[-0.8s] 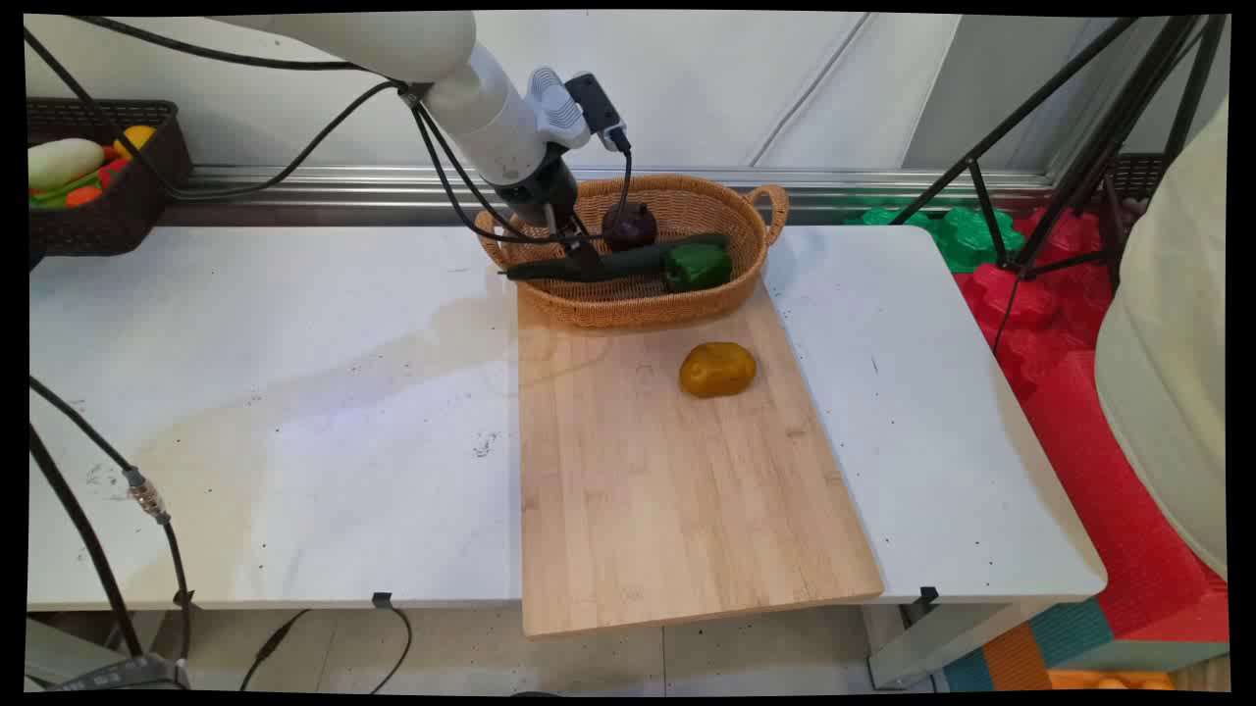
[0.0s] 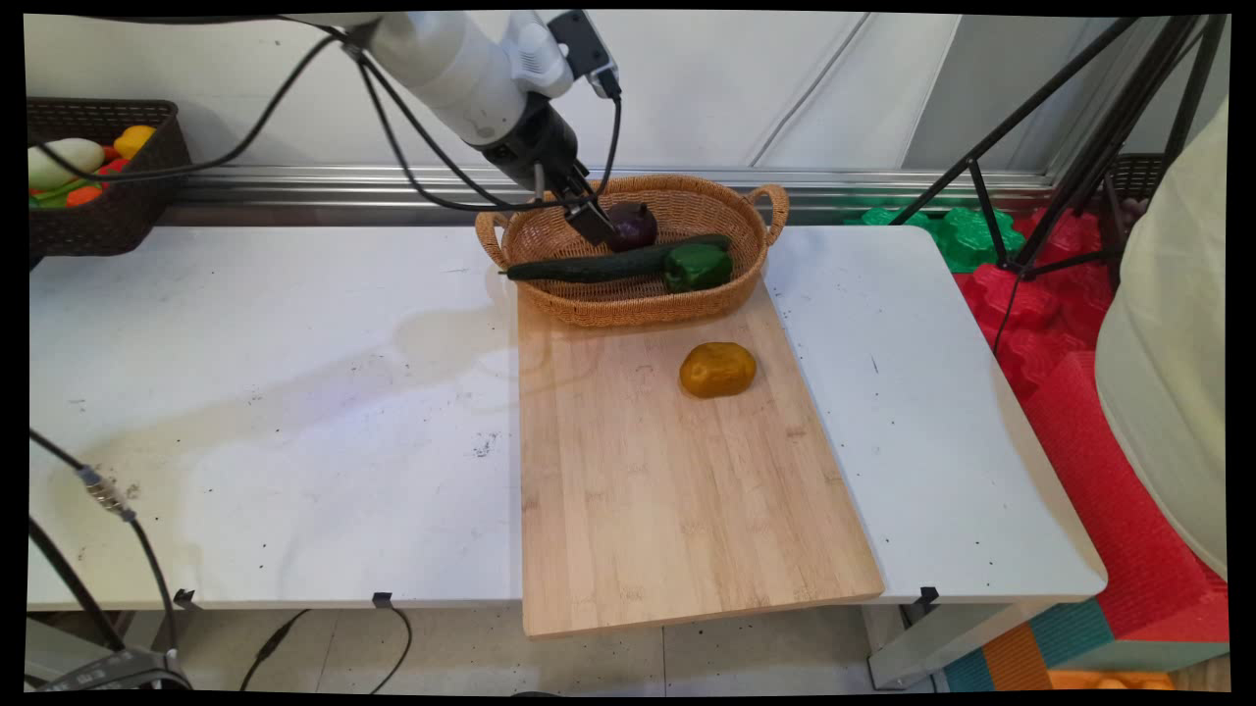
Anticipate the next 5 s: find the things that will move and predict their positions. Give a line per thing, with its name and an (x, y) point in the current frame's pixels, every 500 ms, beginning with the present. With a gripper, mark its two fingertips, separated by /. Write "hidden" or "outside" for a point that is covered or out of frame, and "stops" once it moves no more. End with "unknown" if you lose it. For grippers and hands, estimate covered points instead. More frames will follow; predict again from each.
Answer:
yellow-brown potato: (718, 369) (718, 369) (718, 369) (718, 369) (718, 369) (718, 369) (718, 373) (721, 344) (684, 285) (626, 218) (581, 177)
robot gripper: (603, 241)/(595, 212) (594, 284)/(603, 264) (609, 321)/(623, 303) (661, 349)/(658, 320) (695, 374)/(687, 335) (724, 397)/(713, 350) (726, 392)/(717, 354) (732, 360)/(722, 327) (697, 301)/(686, 269) (638, 233)/(627, 202) (594, 190)/(584, 161)

